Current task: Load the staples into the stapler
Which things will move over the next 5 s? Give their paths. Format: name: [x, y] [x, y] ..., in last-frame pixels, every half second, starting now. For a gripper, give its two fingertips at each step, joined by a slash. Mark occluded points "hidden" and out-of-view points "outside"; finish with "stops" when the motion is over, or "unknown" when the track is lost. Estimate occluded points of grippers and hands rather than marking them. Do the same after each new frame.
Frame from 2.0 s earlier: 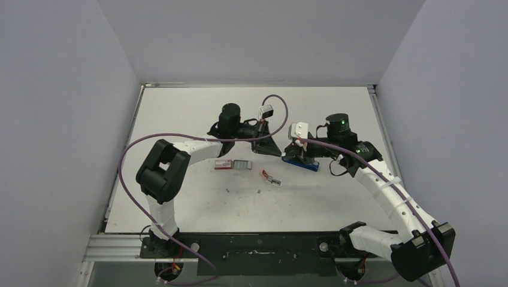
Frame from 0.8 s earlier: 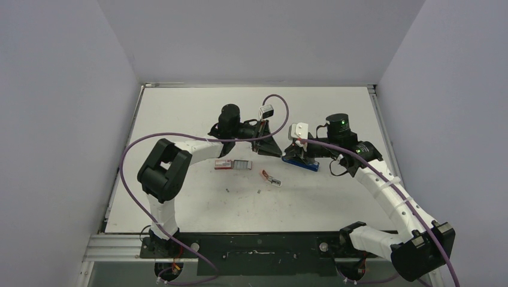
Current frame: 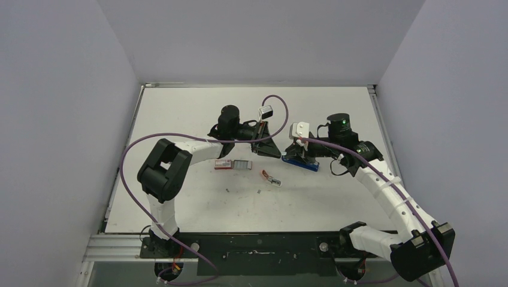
small pink stapler: [271, 178] [271, 178] [271, 178] [271, 178] [271, 178] [270, 180] [269, 181] [268, 183] [268, 184] stops
robot's left gripper: [281, 156]/[281, 154] [278, 156]/[278, 153] [254, 147]/[258, 152] [261, 164]/[260, 179] [263, 171]/[261, 181] [265, 171]/[264, 178] [261, 178]/[261, 182] [260, 181]/[262, 185] [257, 185]/[260, 192] [257, 179]/[261, 192] [235, 151]/[243, 166]
robot's right gripper: [285, 154]/[285, 150] [285, 155]/[286, 151] [286, 165]/[287, 161] [288, 168]/[289, 164] [289, 169]/[290, 165] [291, 169]/[291, 166] [293, 167]/[294, 163] [298, 164]/[298, 161] [299, 165]/[300, 162] [298, 167]/[298, 164] [280, 180]/[280, 177]

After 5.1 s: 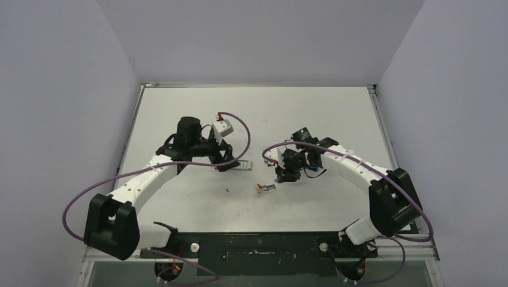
robot's right gripper: [278, 181]/[277, 178] [269, 184]/[269, 180] [269, 183]/[269, 180] [271, 185]/[270, 182] [271, 186]/[270, 182] stops

